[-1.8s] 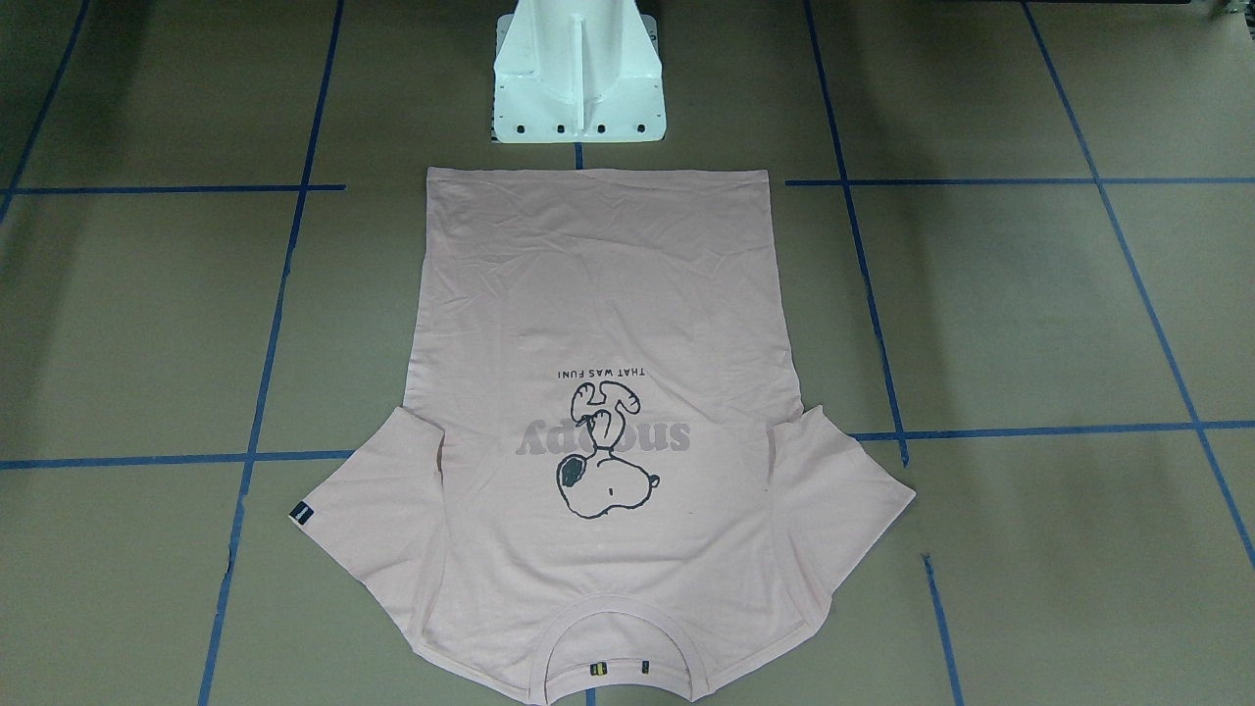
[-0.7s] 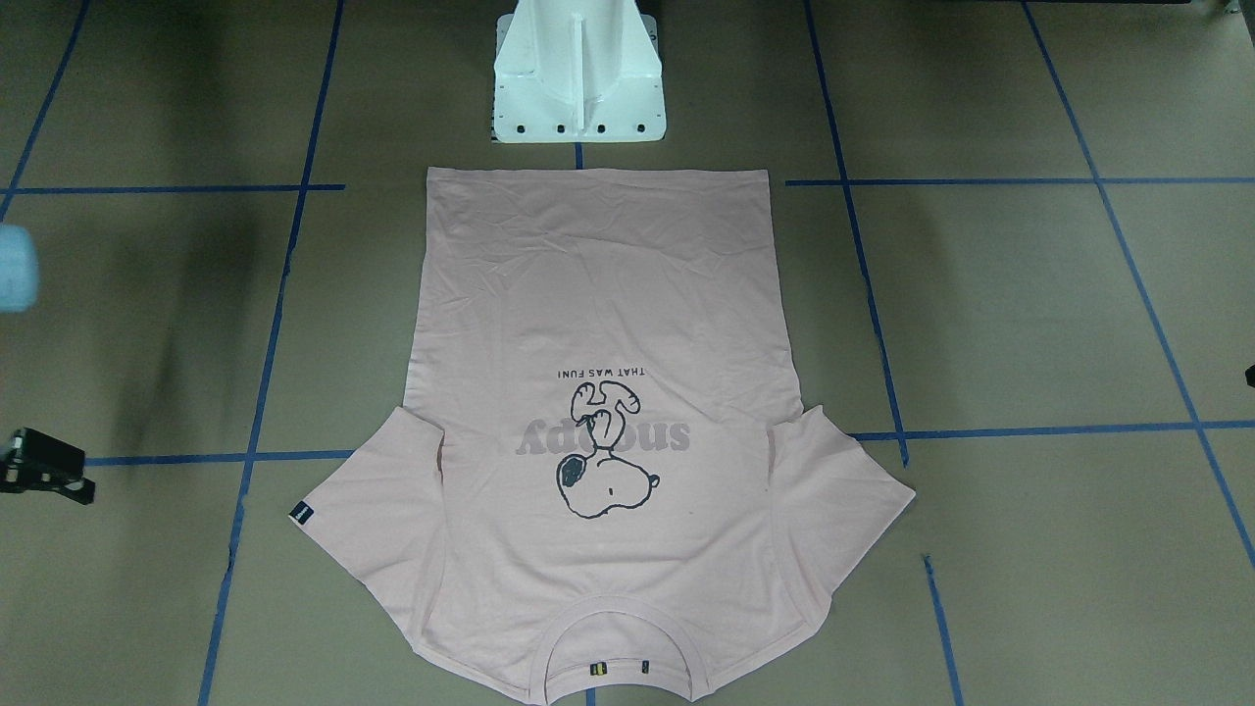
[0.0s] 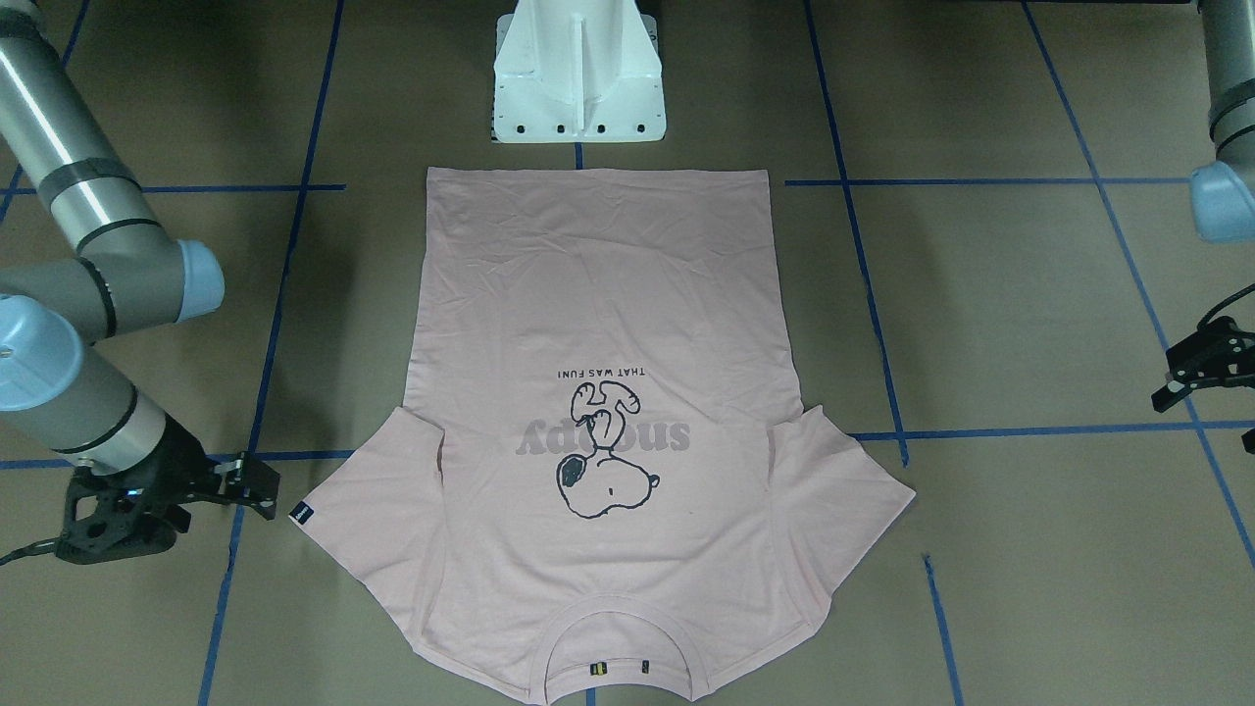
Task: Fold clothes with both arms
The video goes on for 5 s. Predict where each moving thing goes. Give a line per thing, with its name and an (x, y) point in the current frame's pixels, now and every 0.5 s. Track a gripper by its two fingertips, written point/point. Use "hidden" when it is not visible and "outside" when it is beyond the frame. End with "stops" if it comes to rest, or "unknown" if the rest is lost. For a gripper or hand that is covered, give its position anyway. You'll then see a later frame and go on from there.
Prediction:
robot's left gripper: (1235, 447)/(1152, 409) (1234, 447)/(1151, 409) (1234, 447)/(1151, 409) (1234, 445)/(1151, 408) (1234, 444)/(1151, 407) (1234, 443)/(1151, 406) (1231, 447)/(1148, 411) (1132, 480)/(1050, 461) (986, 495)/(912, 492) (933, 490)/(863, 489) (930, 493)/(868, 492)
robot's right gripper: (306, 509)/(228, 521) (332, 509)/(260, 520) (319, 521)/(295, 525) (348, 522)/(347, 522) (468, 507)/(467, 507) (524, 533)/(523, 533) (541, 533)/(510, 541) (549, 470)/(470, 477) (408, 457)/(322, 459) (343, 457)/(255, 464) (344, 456)/(258, 463)

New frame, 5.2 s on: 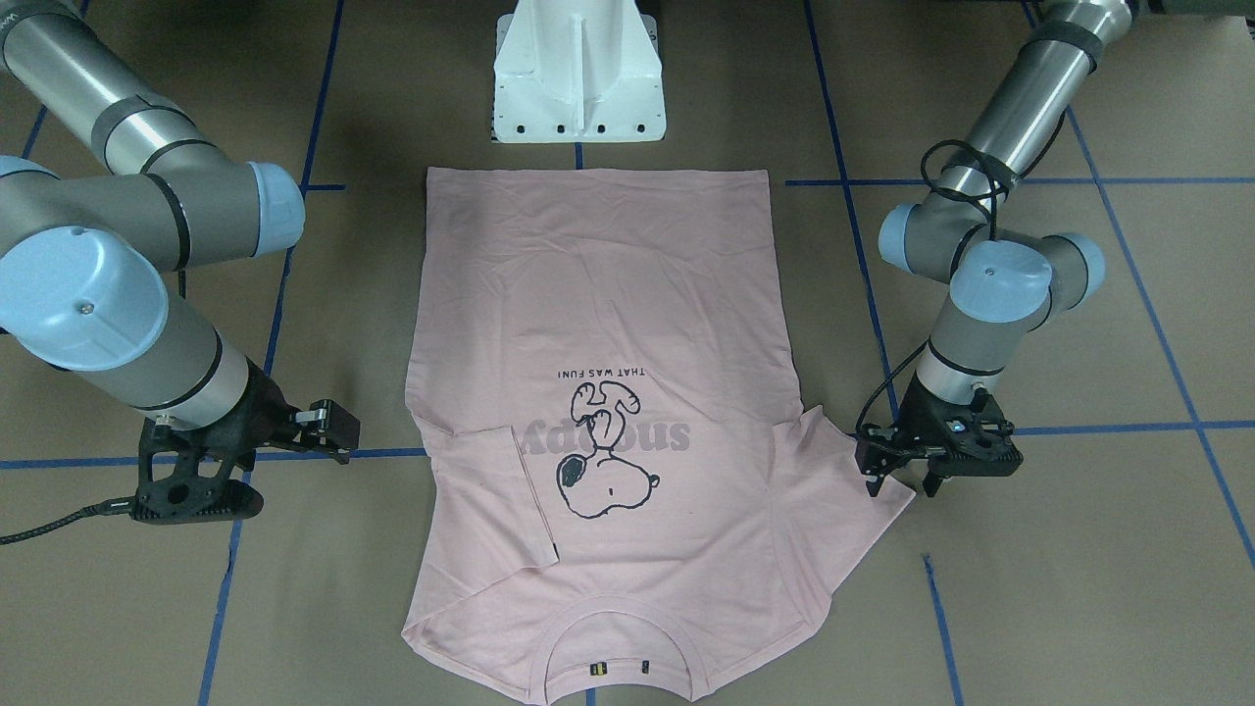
robot's left gripper: (927, 494)/(869, 493) (902, 499)/(881, 498) (861, 488)/(860, 488) (741, 491)/(740, 491) (712, 511)/(695, 514) (708, 480)/(643, 485) (745, 387)/(676, 389) (805, 323)/(736, 321) (824, 317)/(755, 316) stops
robot's right gripper: (345, 455)/(258, 462) (347, 455)/(261, 462) (349, 454)/(262, 460) (348, 453)/(262, 460) (352, 453)/(267, 461) (364, 443)/(280, 451) (396, 342)/(322, 341) (454, 215)/(392, 210) (469, 173)/(410, 168) (462, 179)/(405, 173) (460, 178)/(407, 172)

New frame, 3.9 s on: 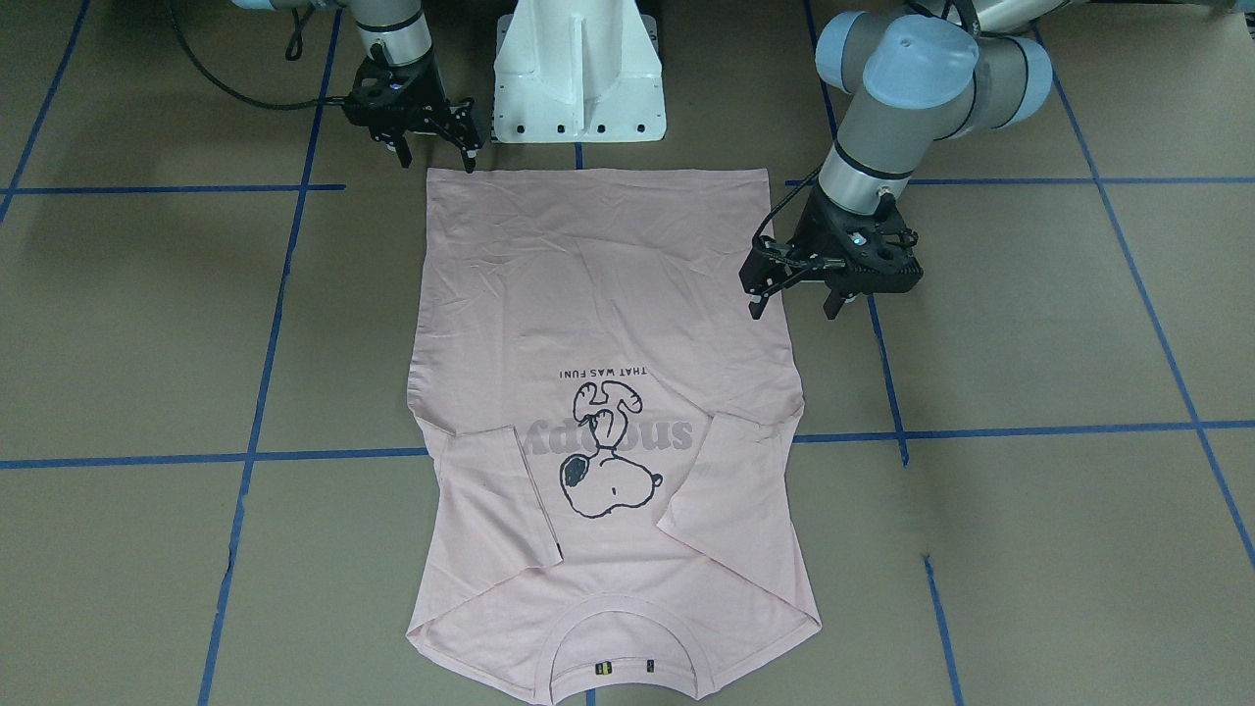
robot's left gripper: (824, 317)/(755, 316) (824, 316)/(755, 315) (823, 315)/(754, 313) (822, 312)/(752, 310) (821, 312)/(752, 310) (821, 312)/(751, 310) (834, 269)/(772, 269) (794, 193)/(740, 202) (770, 172)/(718, 185) (779, 174)/(727, 188) (783, 177)/(731, 191)
robot's right gripper: (470, 172)/(411, 168) (463, 180)/(405, 173) (461, 178)/(406, 172) (458, 175)/(413, 169) (444, 174)/(427, 171) (438, 171)/(437, 171) (440, 167)/(439, 167) stops

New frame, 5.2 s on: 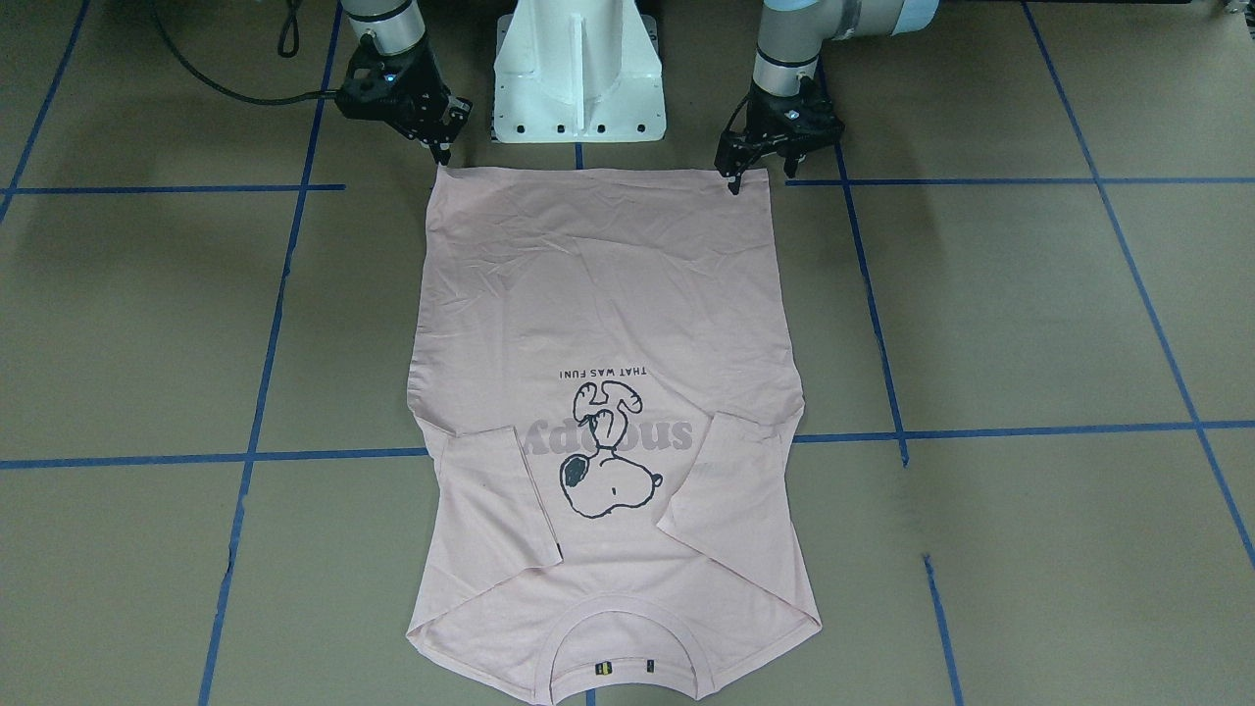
pink Snoopy T-shirt: (610, 435) (610, 435) (610, 435) (609, 424) (606, 382) (604, 340) (603, 321) (608, 359) (613, 394) (620, 410) (627, 423)
robot's left gripper: (784, 178)/(732, 193) (782, 179)/(733, 194) (758, 186)/(745, 190) (745, 175)/(744, 176) (743, 120)/(742, 120) (732, 48)/(732, 48) (740, 66)/(740, 66) (764, 172)/(763, 172) (804, 288)/(804, 288) (859, 412)/(858, 412) (872, 464)/(871, 464)
robot's right gripper: (445, 163)/(445, 163) (444, 163)/(444, 163) (443, 162)/(442, 162) (442, 155)/(441, 155) (426, 115)/(425, 115) (409, 58)/(409, 58) (412, 93)/(412, 93) (436, 227)/(435, 227) (408, 362)/(407, 362) (410, 461)/(409, 461) (411, 526)/(410, 526)

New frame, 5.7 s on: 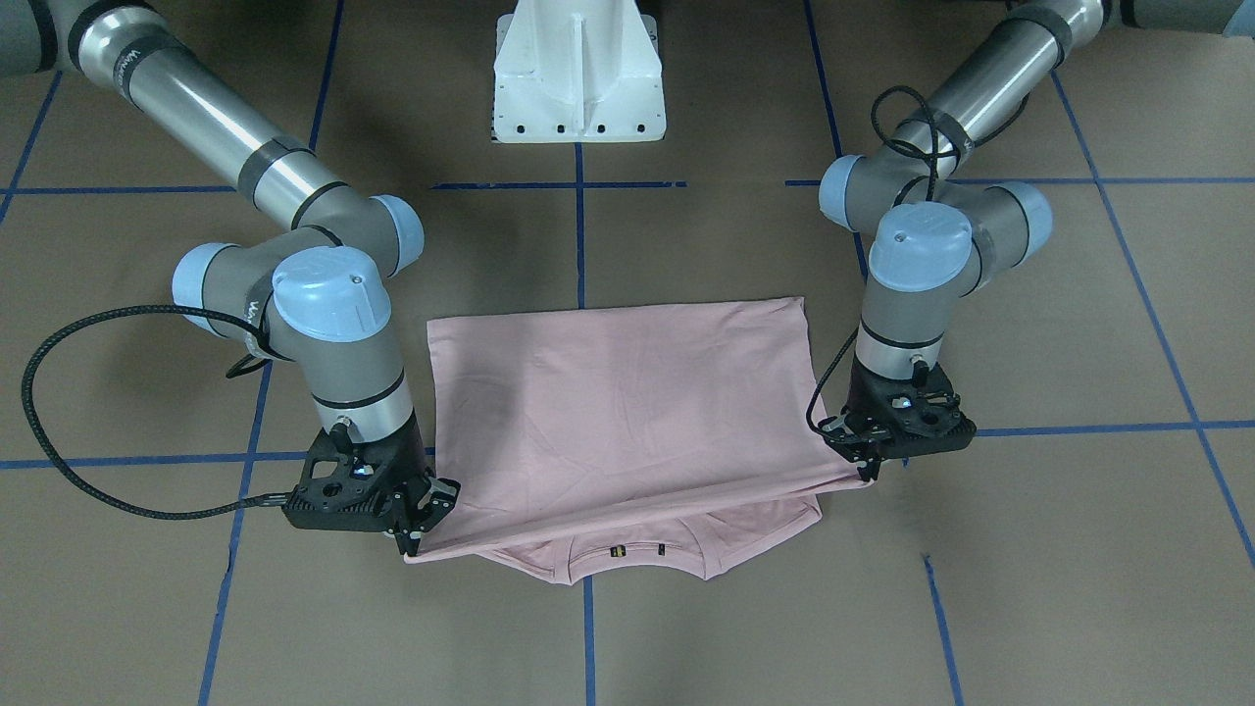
pink Snoopy T-shirt: (627, 431) (627, 432) (627, 433) (627, 433) (627, 433) (627, 433) (617, 425) (598, 411) (580, 396) (550, 366) (519, 331)
robot's left gripper: (866, 478)/(866, 478) (861, 480)/(859, 480) (884, 478)/(835, 482) (883, 457)/(810, 462) (876, 447)/(802, 452) (871, 443)/(797, 448) (872, 442)/(798, 448) (872, 442)/(798, 448) (868, 441)/(795, 446) (850, 430)/(778, 436) (835, 421)/(763, 425)
robot's right gripper: (413, 550)/(413, 550) (441, 534)/(437, 534) (470, 518)/(403, 519) (454, 413)/(383, 410) (474, 340)/(407, 336) (468, 333)/(404, 328) (459, 335)/(418, 332) (443, 332)/(442, 332) (408, 291)/(406, 291) (360, 187)/(359, 187) (380, 132)/(361, 131)

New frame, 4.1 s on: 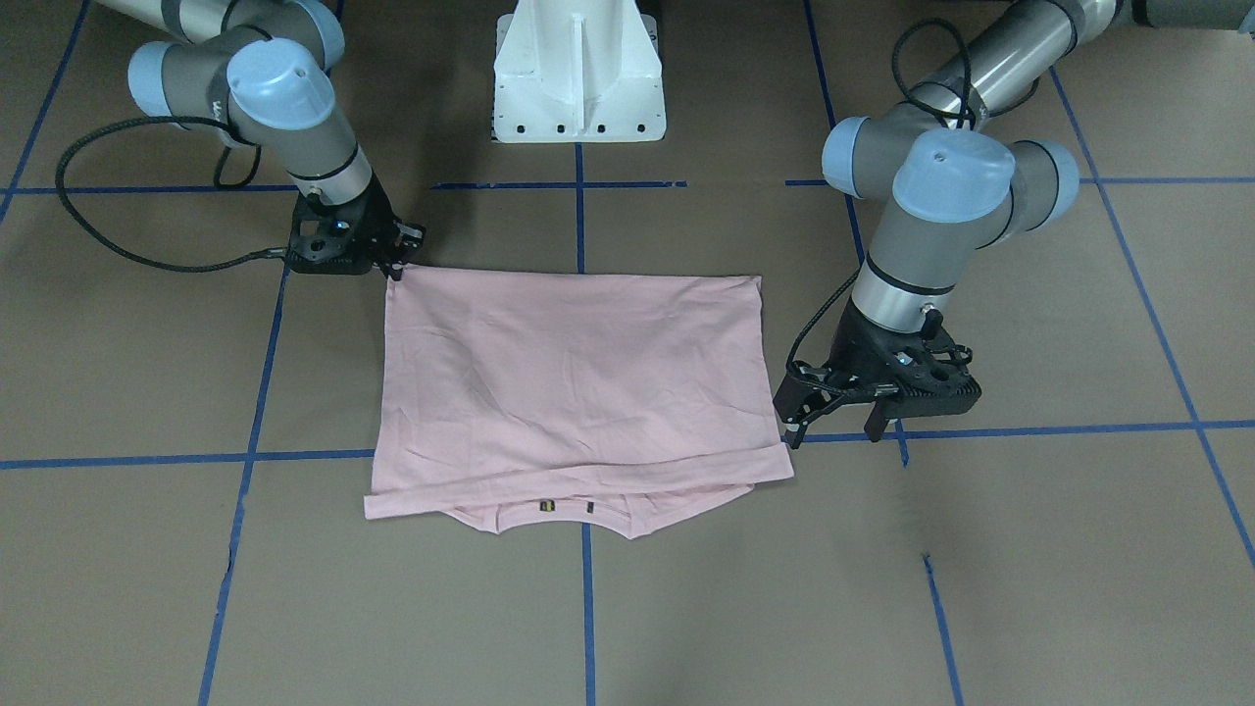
pink Snoopy T-shirt: (577, 394) (545, 360) (514, 326) (482, 292) (482, 292) (482, 292) (482, 292) (482, 292) (489, 297) (508, 308) (526, 319)
robot's left gripper: (867, 440)/(793, 445) (847, 428)/(775, 434) (829, 415)/(758, 419) (750, 297)/(689, 308) (694, 231)/(642, 248) (695, 237)/(648, 254) (696, 240)/(656, 256) (688, 245)/(665, 254) (677, 250)/(676, 250) (692, 262)/(691, 263) (734, 337)/(733, 338)
robot's right gripper: (397, 276)/(396, 276) (359, 171)/(358, 171) (385, 132)/(357, 132) (395, 168)/(332, 166) (396, 201)/(332, 199) stops

